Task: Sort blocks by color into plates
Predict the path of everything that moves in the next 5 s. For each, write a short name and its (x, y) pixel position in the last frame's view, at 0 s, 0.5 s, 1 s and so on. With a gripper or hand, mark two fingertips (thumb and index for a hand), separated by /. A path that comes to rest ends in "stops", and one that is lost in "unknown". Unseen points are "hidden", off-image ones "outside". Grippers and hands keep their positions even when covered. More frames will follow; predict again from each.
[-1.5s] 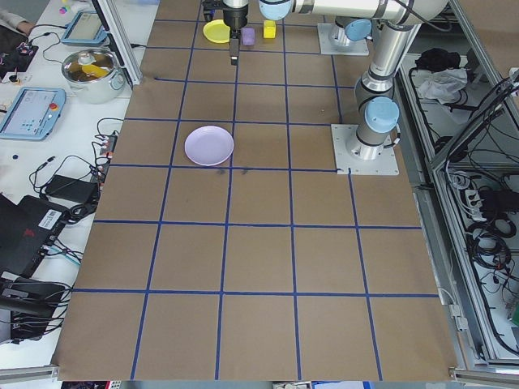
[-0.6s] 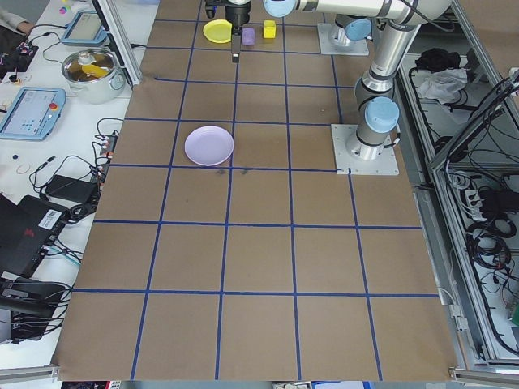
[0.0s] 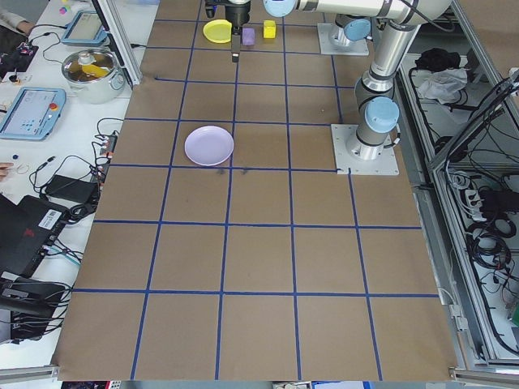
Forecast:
yellow block: (269, 29) (269, 29) (269, 29) (269, 29) (266, 26) (263, 21) (252, 20) (230, 22) (222, 25) stops
right gripper: outside outside outside (275, 23)/(269, 18) (271, 21)/(266, 16) (265, 20)/(262, 15) (254, 20)/(251, 15) (230, 23)/(229, 18) (228, 27)/(226, 22) (238, 32)/(235, 27) (246, 36)/(242, 31)

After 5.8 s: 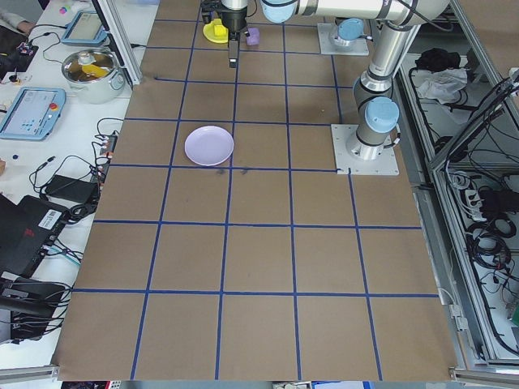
purple block: (253, 36) (251, 41) (249, 46) (249, 56) (252, 78) (250, 94) (248, 99) stops
left gripper: (233, 67)/(233, 62) (233, 67)/(233, 62) (233, 67)/(233, 62) (233, 67)/(233, 61) (233, 67)/(233, 61) (233, 68)/(233, 62) (233, 69)/(233, 64) (234, 70)/(235, 65) (236, 72)/(237, 66) (238, 74)/(240, 68) (241, 79)/(243, 73)
right gripper: (248, 36)/(245, 32) (249, 43)/(246, 37) (249, 50)/(246, 42) (251, 61)/(248, 53) (253, 83)/(251, 74) (250, 86)/(248, 78) (243, 70)/(242, 63) (237, 49)/(235, 43) outside outside outside
human hand on the right: outside outside outside outside (55, 8)/(62, 8) (54, 14)/(61, 14) (55, 20)/(62, 20) stops

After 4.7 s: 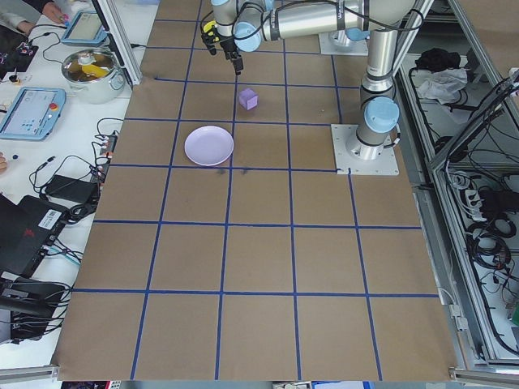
purple block: (248, 99) (248, 99) (248, 99) (248, 99) (248, 99) (248, 99) (246, 96) (245, 93) (234, 98) (225, 110) (220, 123)
left gripper: (238, 75)/(241, 69) (242, 81)/(244, 74) (246, 87)/(248, 80) (249, 92)/(251, 85) (253, 97)/(251, 90) (256, 101)/(251, 94) (253, 98)/(248, 91) (249, 94)/(245, 88) (236, 100)/(233, 93) (226, 112)/(224, 105) (220, 124)/(218, 117)
human hand on the right: (57, 21)/(65, 21) (58, 21)/(66, 21) (59, 21)/(67, 22) (59, 20)/(67, 21) (57, 17)/(65, 18) (55, 14)/(63, 15) (52, 13)/(60, 14) (49, 13)/(57, 13) (51, 12)/(59, 12) stops

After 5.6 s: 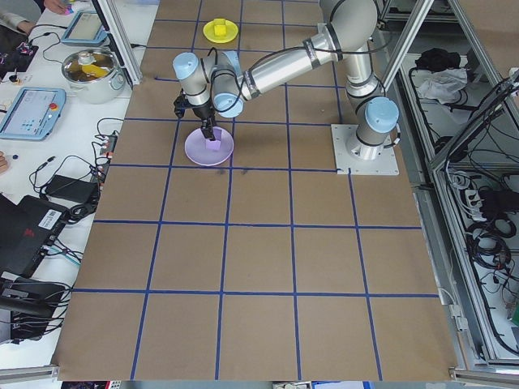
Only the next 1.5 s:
purple block: (212, 139) (205, 144) (201, 146) (201, 146)
left gripper: (212, 140)/(211, 133) (217, 114)/(216, 107) (226, 89)/(226, 82) (240, 65)/(241, 59)

